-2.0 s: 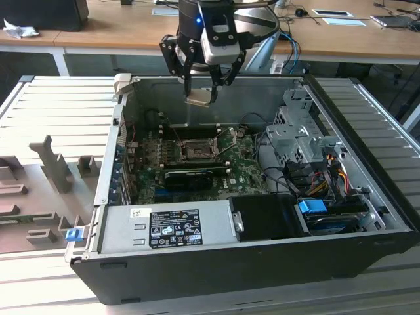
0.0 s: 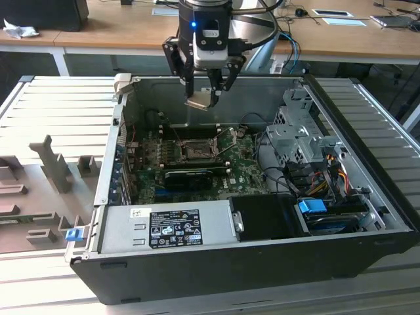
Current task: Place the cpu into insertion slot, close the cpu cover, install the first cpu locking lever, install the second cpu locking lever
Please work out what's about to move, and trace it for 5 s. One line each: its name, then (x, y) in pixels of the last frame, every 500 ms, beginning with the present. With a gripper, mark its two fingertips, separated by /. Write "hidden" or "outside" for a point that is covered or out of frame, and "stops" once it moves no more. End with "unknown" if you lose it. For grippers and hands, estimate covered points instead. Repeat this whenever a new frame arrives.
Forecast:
gripper: (213, 109)/(192, 102) (213, 109)/(192, 102) (213, 110)/(193, 102) (213, 111)/(194, 102) (213, 112)/(195, 102) (213, 113)/(196, 103) (213, 114)/(197, 103) (213, 116)/(199, 103) (212, 117)/(200, 104) (212, 118)/(200, 105) (212, 120)/(200, 107)

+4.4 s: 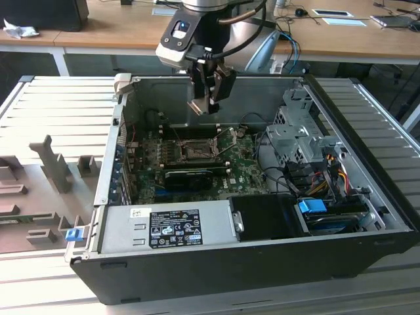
silver square CPU: (201, 104) (201, 107) (201, 109) (201, 112) (201, 114) (201, 115) (201, 116) (200, 117) (200, 119) stops
gripper: (212, 117)/(200, 104) (212, 120)/(200, 107) (212, 122)/(200, 109) (211, 125)/(200, 112) (211, 127)/(200, 113) (211, 128)/(200, 115) (211, 129)/(200, 116) (211, 131)/(200, 117) (211, 132)/(201, 118) stops

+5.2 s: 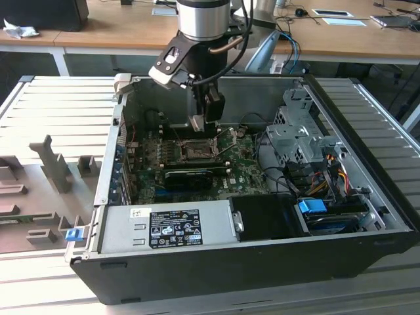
silver square CPU: (200, 121) (200, 126) (199, 129) (199, 131) (199, 132) (199, 133) (199, 133) (199, 135) stops
gripper: (209, 136)/(203, 122) (209, 141)/(203, 126) (209, 143)/(203, 128) (209, 143)/(203, 129) (208, 144)/(203, 130) (208, 145)/(203, 131) (208, 146)/(203, 132) (208, 147)/(203, 133) stops

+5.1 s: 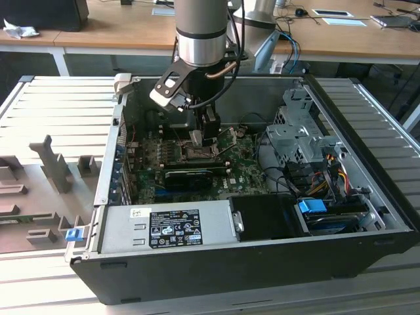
gripper: (208, 150)/(202, 136) (208, 152)/(202, 138) (207, 153)/(202, 139) (206, 156)/(201, 142) (206, 155)/(202, 141) (207, 155)/(203, 141) (207, 154)/(203, 140) (206, 151)/(203, 138) (203, 153)/(200, 140) (201, 156)/(198, 143) (200, 160)/(198, 146)

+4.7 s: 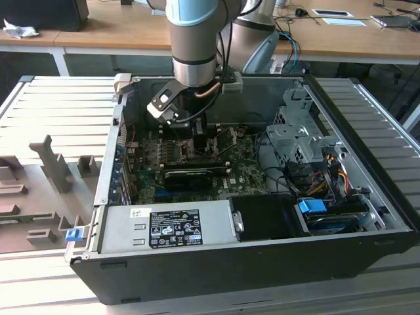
gripper: (200, 158)/(198, 145) (200, 161)/(198, 147) (200, 162)/(198, 148) (200, 162)/(198, 149) (200, 164)/(198, 146) (200, 161)/(198, 143) (199, 156)/(198, 148) (199, 151)/(199, 151) (199, 150)/(199, 150) (201, 149)/(201, 149) (205, 149)/(205, 149)

